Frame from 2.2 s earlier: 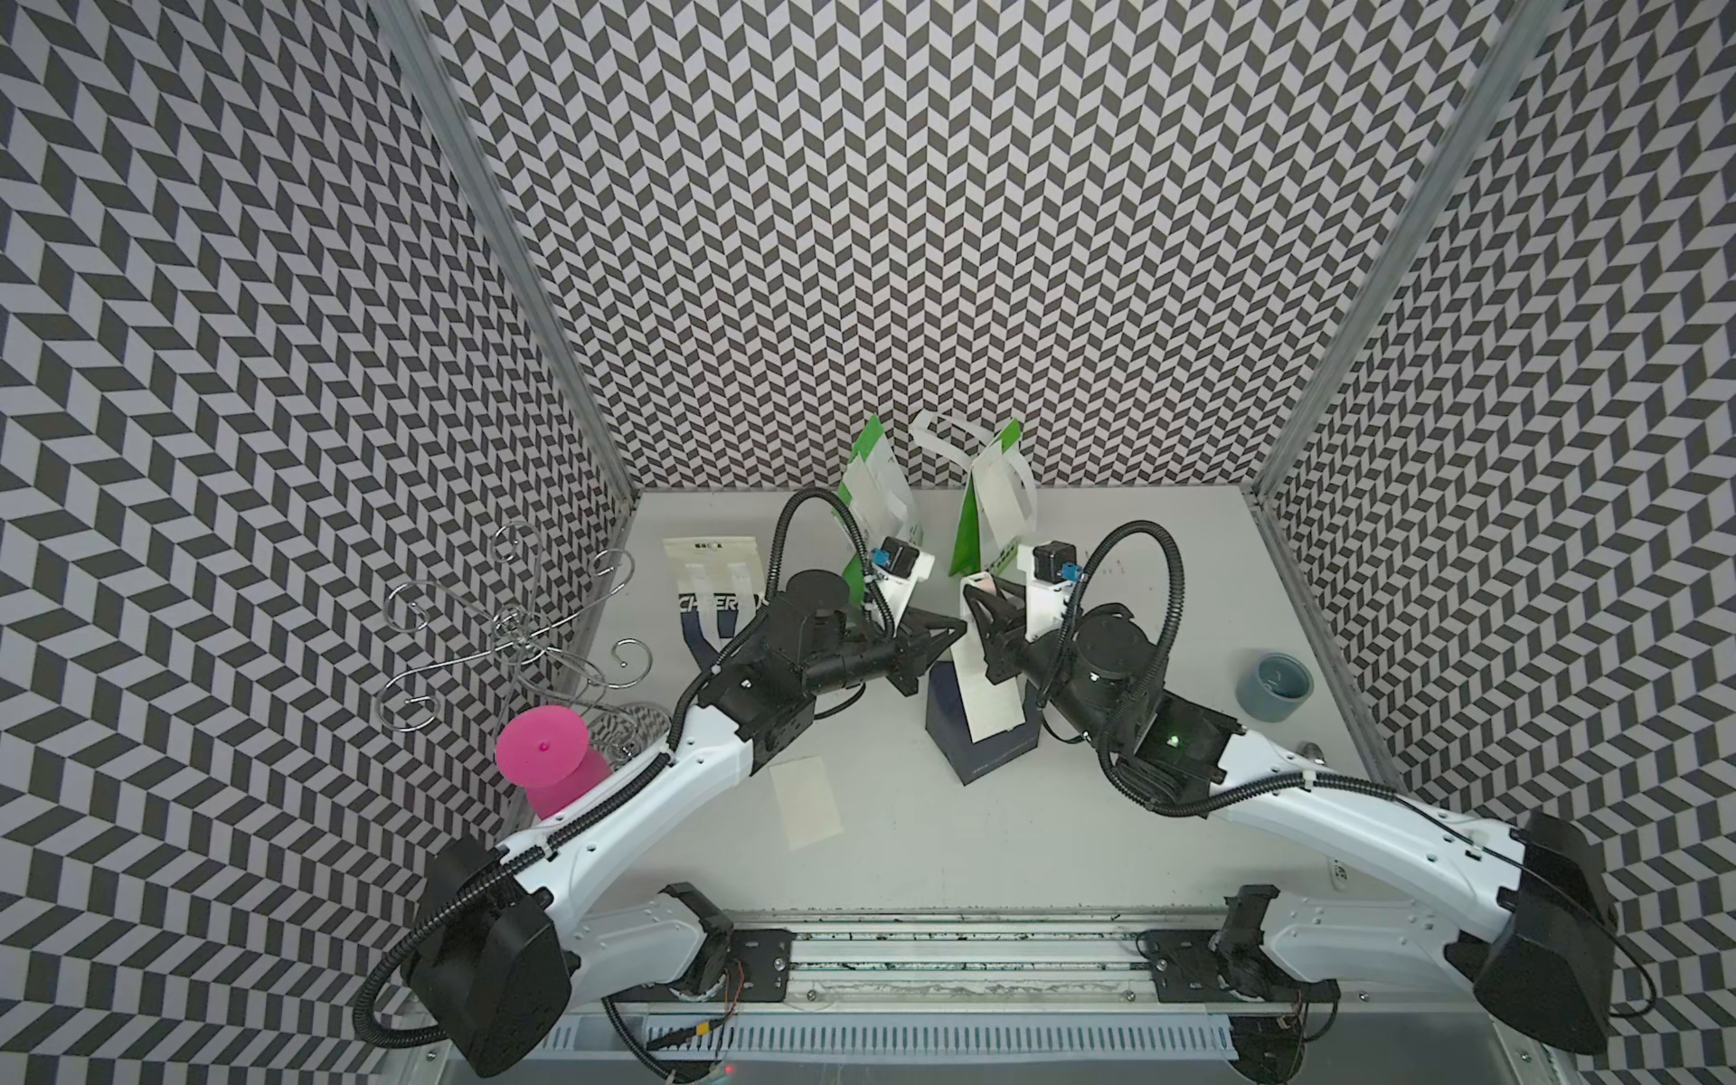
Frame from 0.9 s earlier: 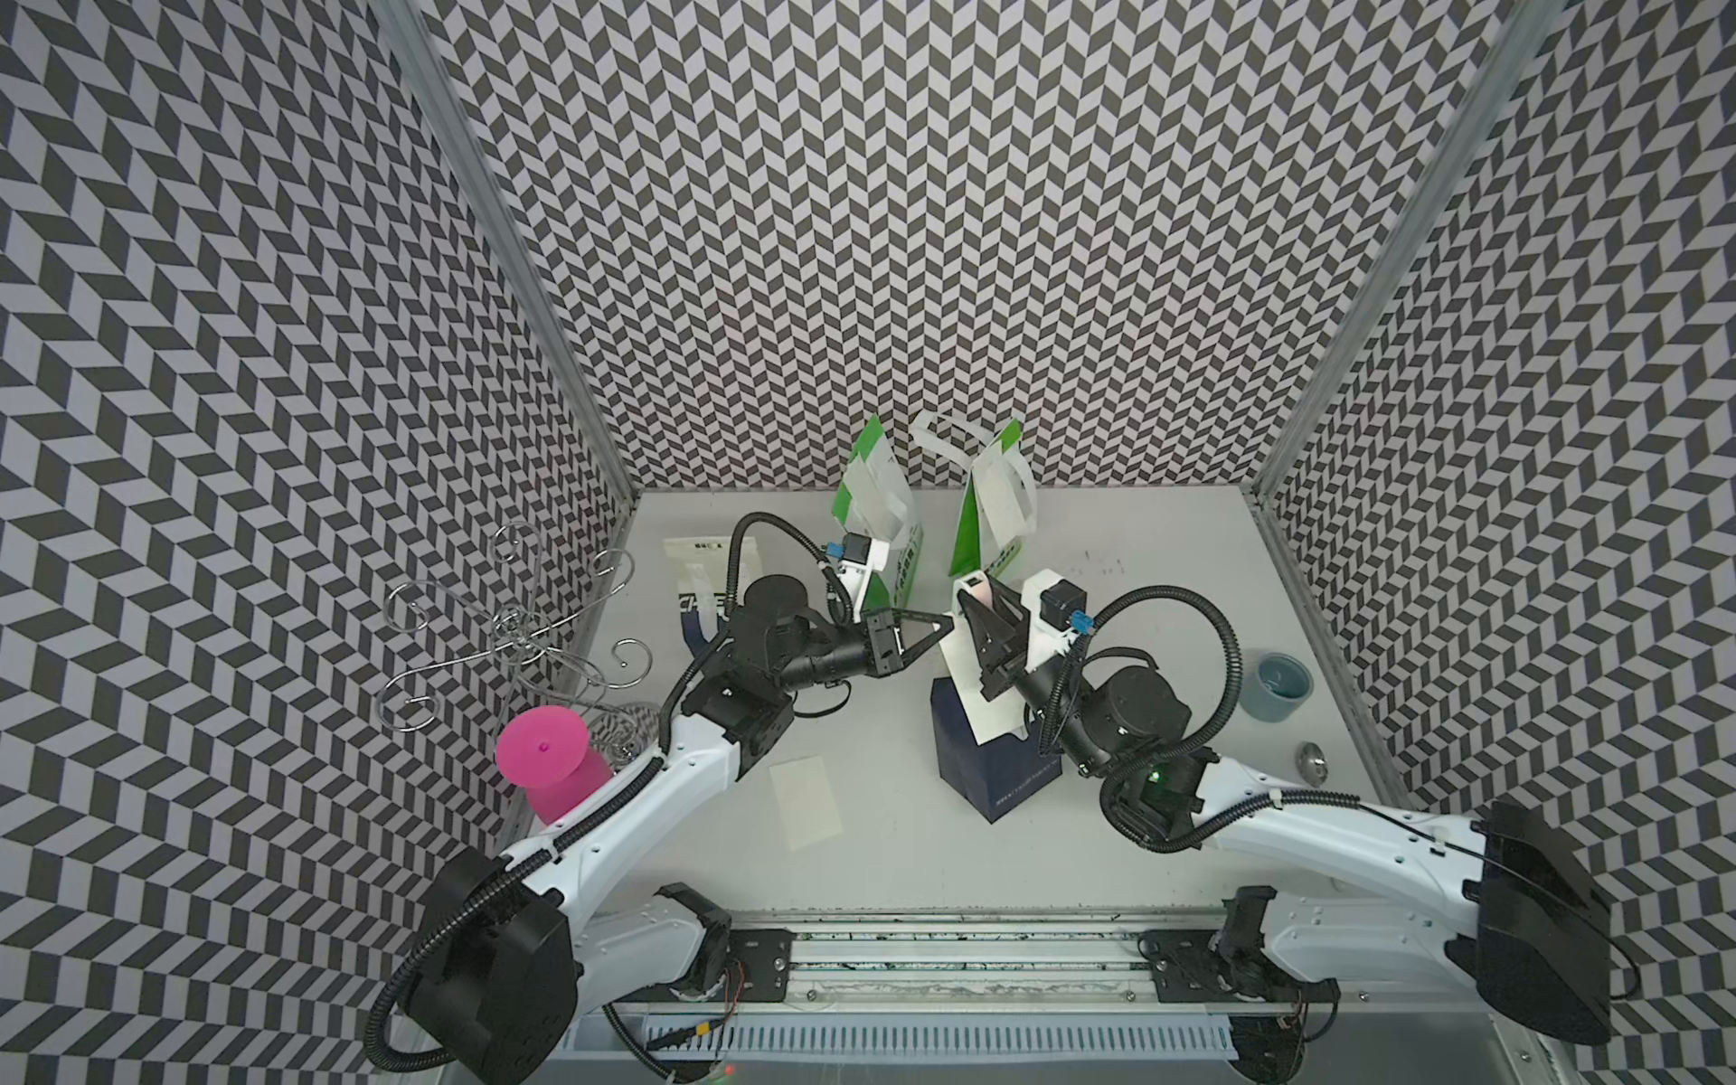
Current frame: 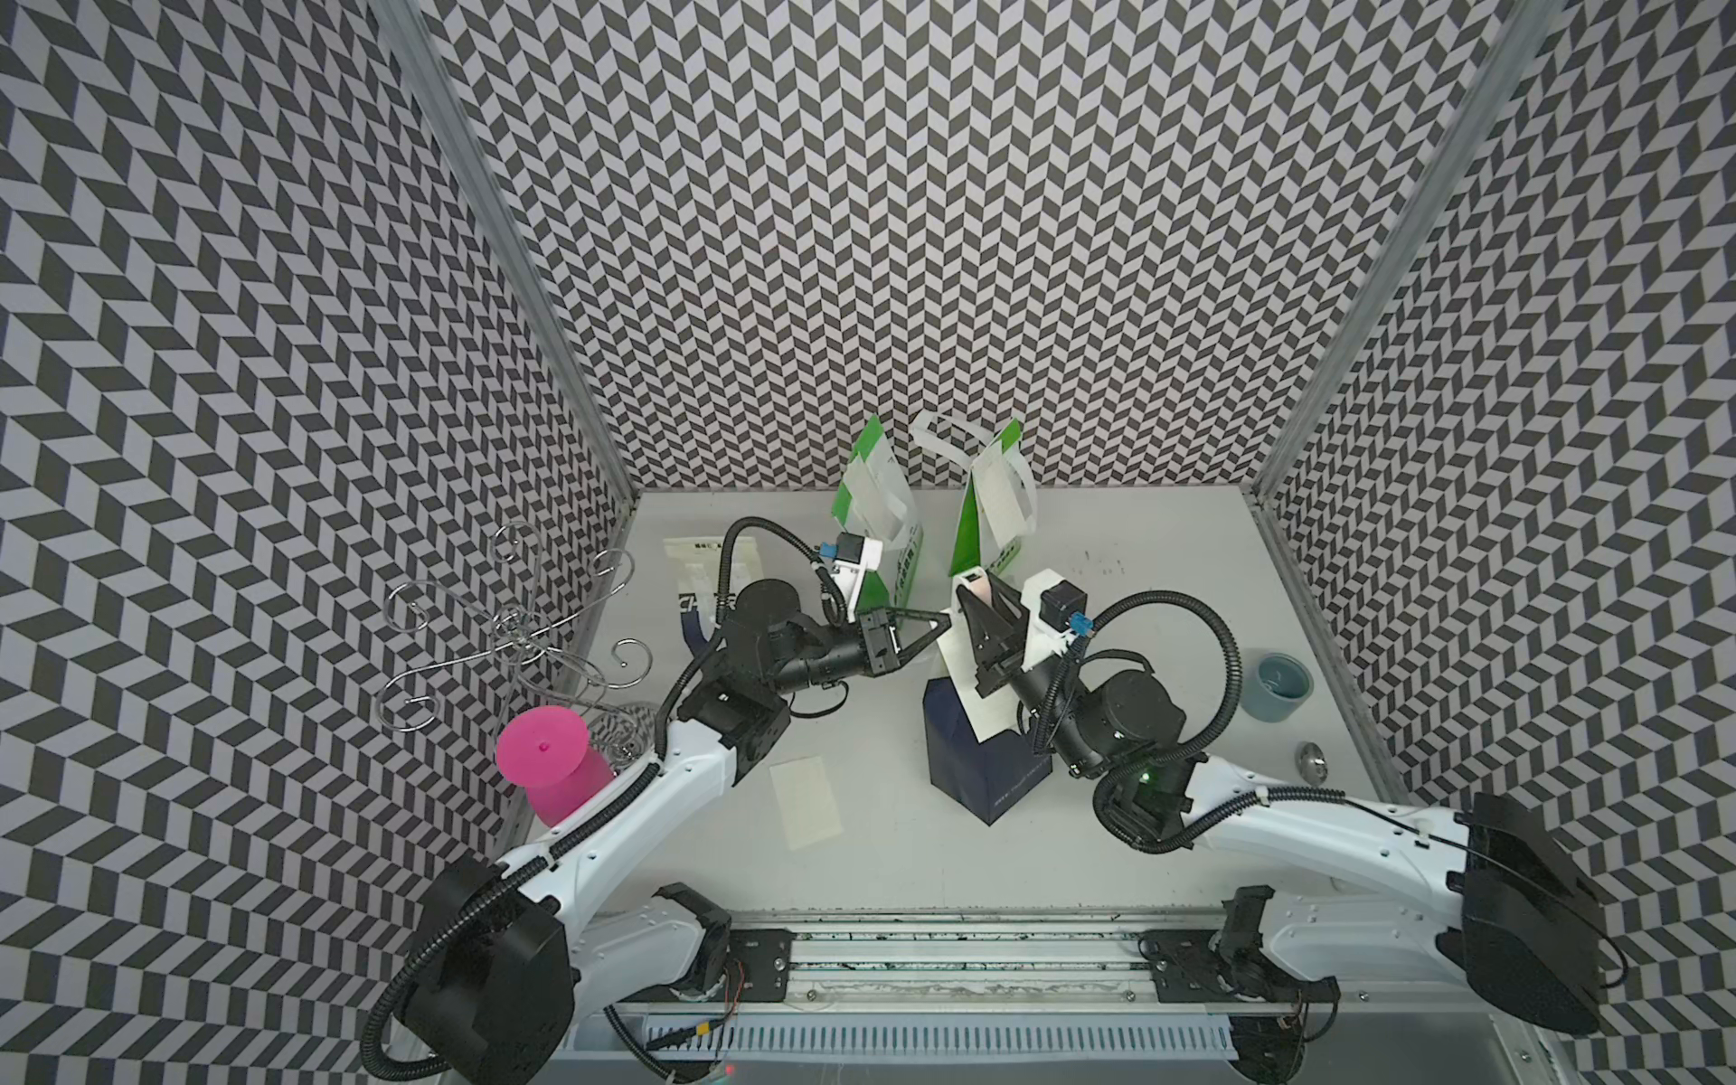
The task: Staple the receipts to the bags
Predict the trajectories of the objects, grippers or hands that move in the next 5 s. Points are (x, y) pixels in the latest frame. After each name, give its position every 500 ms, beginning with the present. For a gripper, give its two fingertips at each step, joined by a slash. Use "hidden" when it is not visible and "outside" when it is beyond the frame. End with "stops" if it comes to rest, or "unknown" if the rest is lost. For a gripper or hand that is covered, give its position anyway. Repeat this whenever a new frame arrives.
navy and white bag: (990, 732) (993, 732) (993, 730) (992, 730) (991, 730) (982, 717) (979, 713) (977, 698) (981, 716) (987, 743) (993, 770)
white paper receipt: (982, 686) (982, 684) (982, 684) (981, 685) (980, 686) (977, 682) (976, 679) (974, 672) (971, 696) (969, 729) (966, 762)
small pink stapler: (974, 589) (976, 586) (974, 583) (967, 583) (960, 583) (958, 581) (960, 584) (960, 588) (970, 620) (981, 660) (993, 700)
robot's left gripper: (950, 622)/(951, 622) (950, 624)/(951, 624) (950, 622)/(951, 622) (949, 624)/(950, 624) (949, 624)/(950, 624) (947, 613)/(947, 614) (946, 618)/(947, 619) (943, 608)/(945, 609) (957, 620)/(958, 622) (964, 666)/(964, 668) (968, 698)/(968, 701)
robot's right gripper: (959, 588)/(977, 579) (963, 586)/(981, 577) (962, 583)/(979, 573) (957, 584)/(974, 574) (949, 585)/(967, 576) (940, 576)/(958, 568) (945, 584)/(963, 576) (943, 587)/(963, 578) (970, 617)/(1017, 586) (971, 679)/(1007, 614) (956, 730)/(979, 658)

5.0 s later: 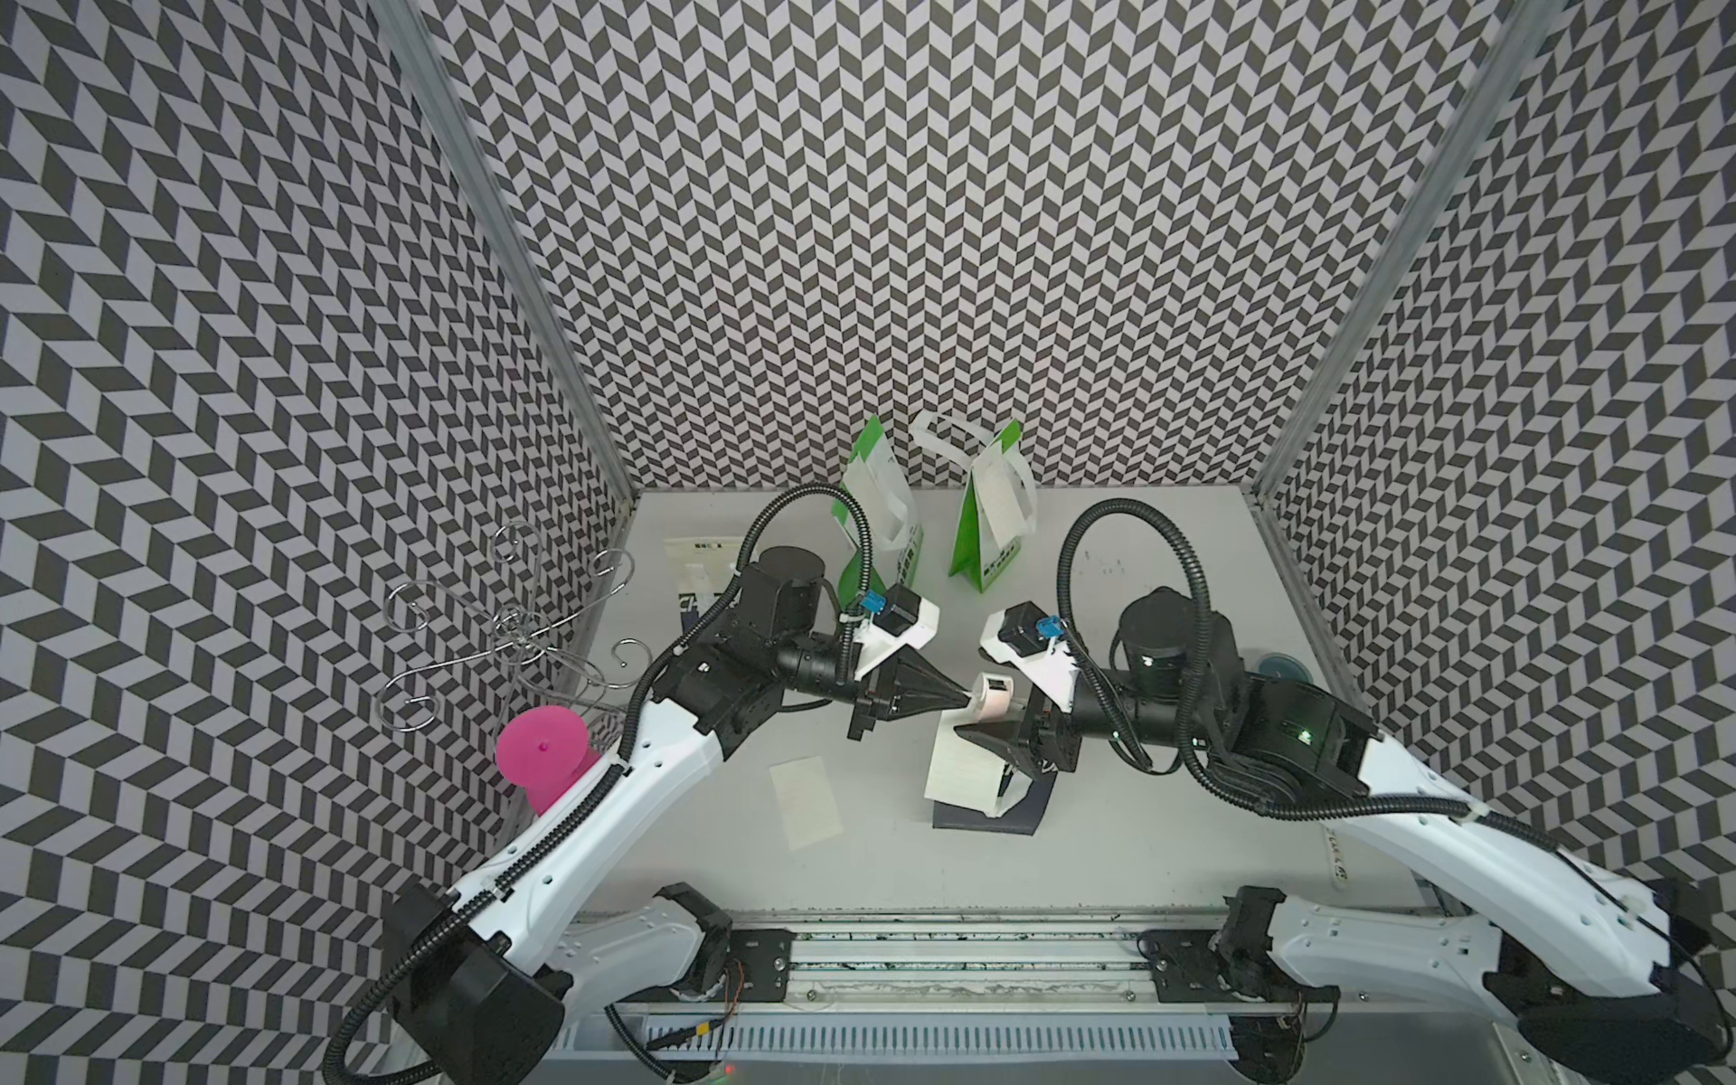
navy and white bag: (993, 770) (987, 768) (982, 768) (988, 746) (994, 725) (1004, 700) (1029, 642) (1052, 548) (1095, 573) stops
white paper receipt: (966, 762) (963, 768) (958, 770) (974, 742) (990, 714) (1009, 680) (1037, 608) (1071, 518) (1103, 542) stops
small pink stapler: (993, 700) (990, 711) (990, 708) (995, 668) (1000, 629) (1031, 588) (1144, 558) (1160, 587) (1156, 591) (1138, 597) (1107, 610)
robot's left gripper: (968, 698)/(968, 701) (969, 711)/(968, 713) (967, 715)/(966, 717) (977, 668)/(977, 671) (976, 639)/(978, 641) (978, 631)/(980, 633) (1016, 558)/(1018, 559) (1055, 479)/(1057, 480) (1084, 491)/(1103, 500) (1080, 469)/(1119, 490) (957, 512)/(1011, 557)
robot's right gripper: (956, 730)/(979, 658) (957, 735)/(966, 684) (956, 726)/(961, 695) (983, 645)/(1023, 589) (974, 623)/(993, 603) (1001, 581)/(1021, 573) (1129, 546)/(1150, 547) (1147, 576)/(1168, 577) (1138, 582)/(1160, 582) (1138, 586)/(1159, 585) (1032, 658)/(1050, 652)

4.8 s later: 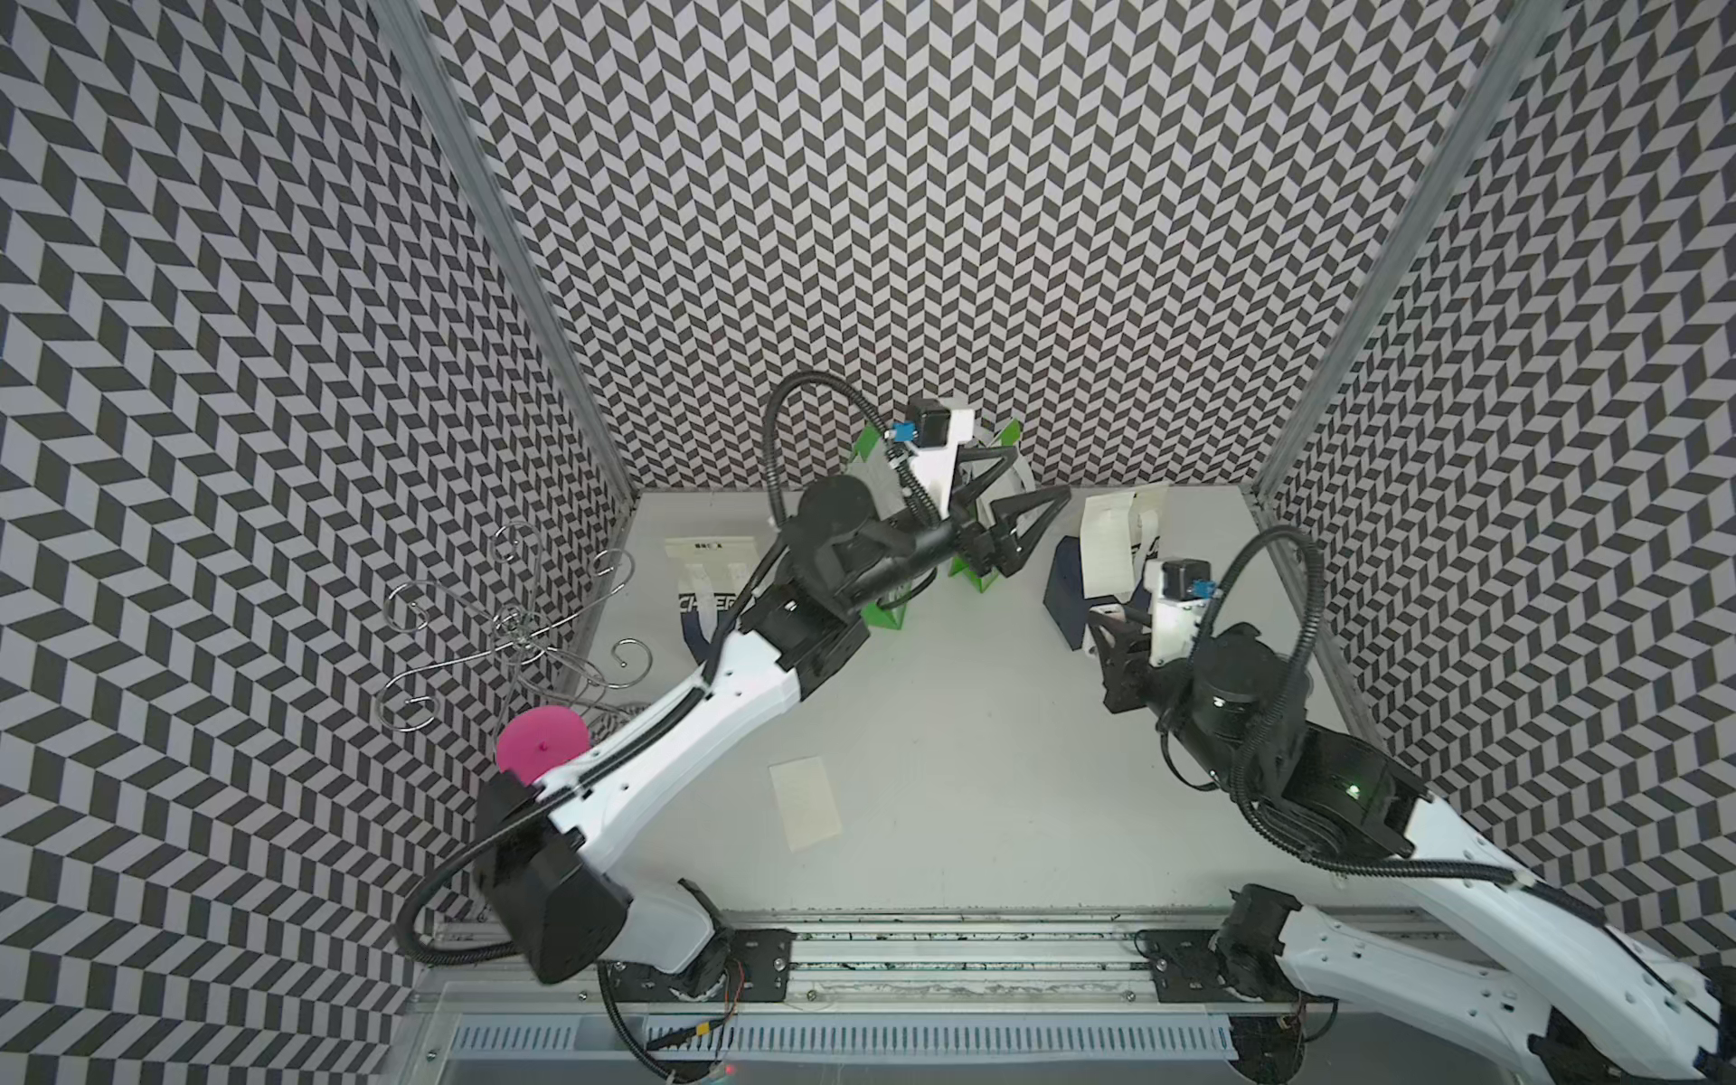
small pink stapler: (1107, 610) hidden hidden hidden (1023, 732) stops
navy and white bag: (727, 608) (727, 608) (727, 608) (727, 608) (728, 610) (730, 613) (730, 624) (767, 661) (871, 665) (903, 659) (906, 665)
robot's left gripper: (1016, 451)/(1066, 489) (898, 593)/(946, 639) (866, 618)/(911, 670) (773, 638)/(835, 665) (702, 620)/(772, 635) (713, 619)/(786, 638) (721, 621)/(794, 641) (739, 618)/(811, 645) (755, 613)/(821, 650) stops
robot's right gripper: (1089, 616)/(1109, 613) (1003, 718)/(1019, 711) (988, 721)/(1024, 707) (824, 638)/(865, 600) (734, 599)/(773, 564) (732, 559)/(763, 529) (728, 560)/(731, 556) (762, 602)/(763, 600) (884, 611)/(884, 608) (918, 603)/(919, 600) (923, 609)/(938, 567)

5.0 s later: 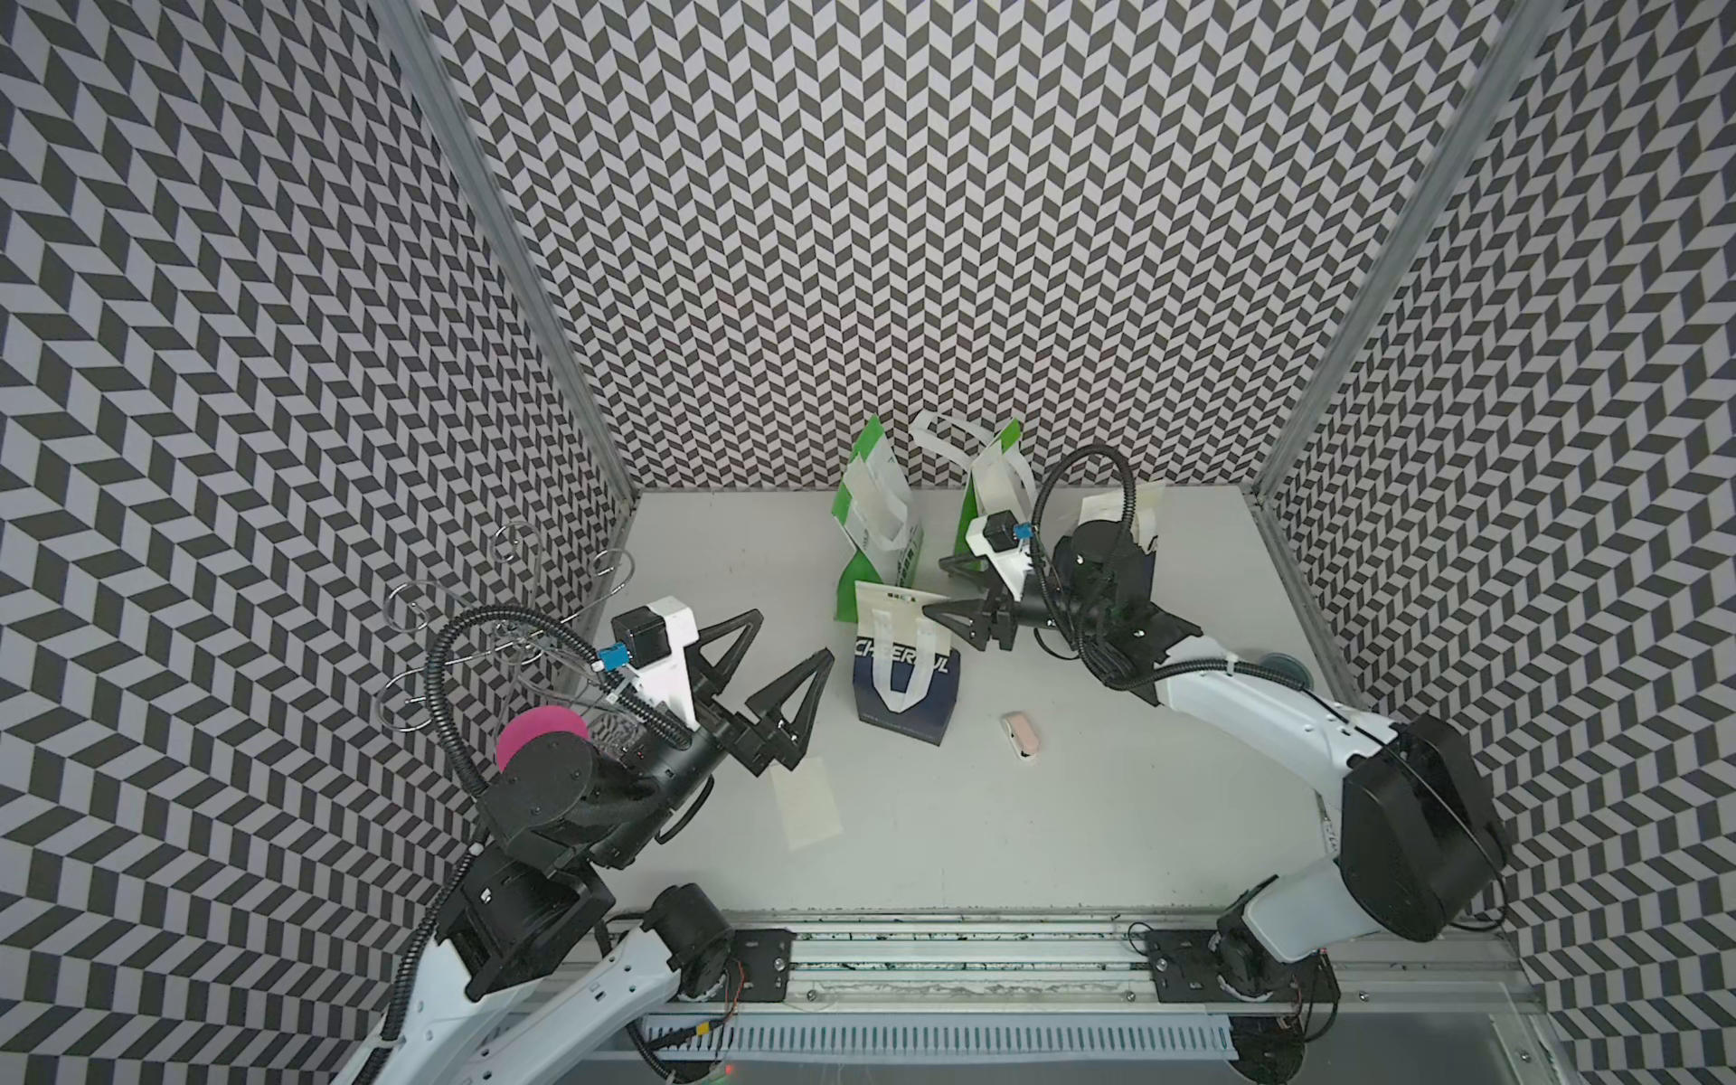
white paper receipt: (806, 800) (806, 800) (806, 800) hidden hidden hidden hidden hidden hidden (906, 776) (934, 737)
robot's left gripper: (765, 613)/(833, 650) (715, 570)/(799, 593) (634, 573)/(726, 589) (645, 580)/(735, 599) (647, 588)/(736, 607) (648, 592)/(735, 614) (652, 593)/(738, 617) (655, 593)/(741, 617) (666, 595)/(749, 623) (712, 606)/(788, 639) (849, 675)/(900, 702)
robot's right gripper: (923, 609)/(938, 567) (874, 717)/(900, 653) (790, 840)/(819, 775) (783, 824)/(825, 763) (777, 830)/(810, 780) (777, 828)/(821, 768) (774, 836)/(819, 775) (775, 834)/(811, 784) (805, 819)/(820, 798) (899, 810)/(911, 795) (938, 747)/(953, 732)

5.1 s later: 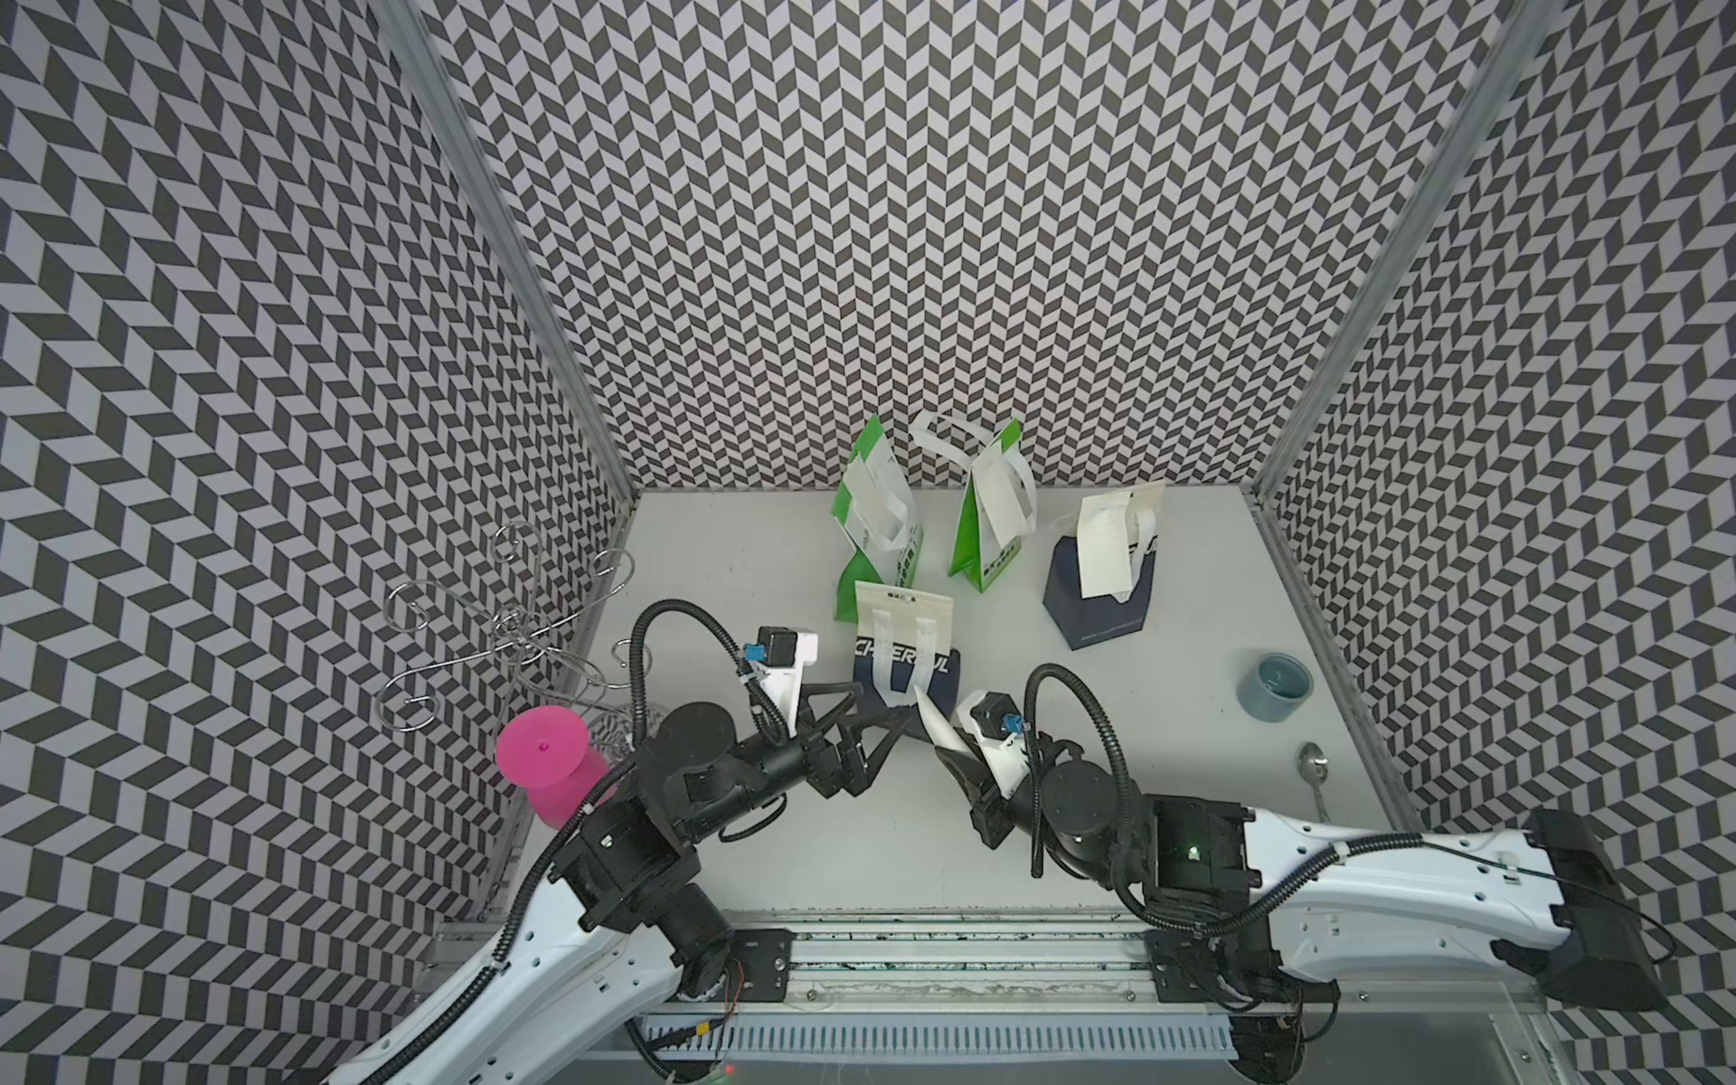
white paper receipt: (941, 727) (930, 741) (924, 735) (929, 752) (935, 765) (951, 713) (959, 678) (924, 664) (930, 645) stops
robot's left gripper: (864, 688)/(910, 711) (897, 704)/(922, 715) (911, 710)/(912, 710) (913, 723)/(914, 724) (920, 740)/(921, 741) (882, 653)/(913, 687) (831, 539)/(873, 547) (870, 555)/(897, 558) (876, 575)/(898, 577) (887, 543)/(914, 558) (917, 565)/(939, 587)
robot's right gripper: (936, 750)/(951, 735) (911, 753)/(926, 736) (903, 761)/(927, 734) (954, 747)/(986, 687) (954, 768)/(955, 733) (982, 675)/(982, 673) (960, 681)/(961, 679) (935, 649)/(936, 648) (951, 619)/(952, 618) stops

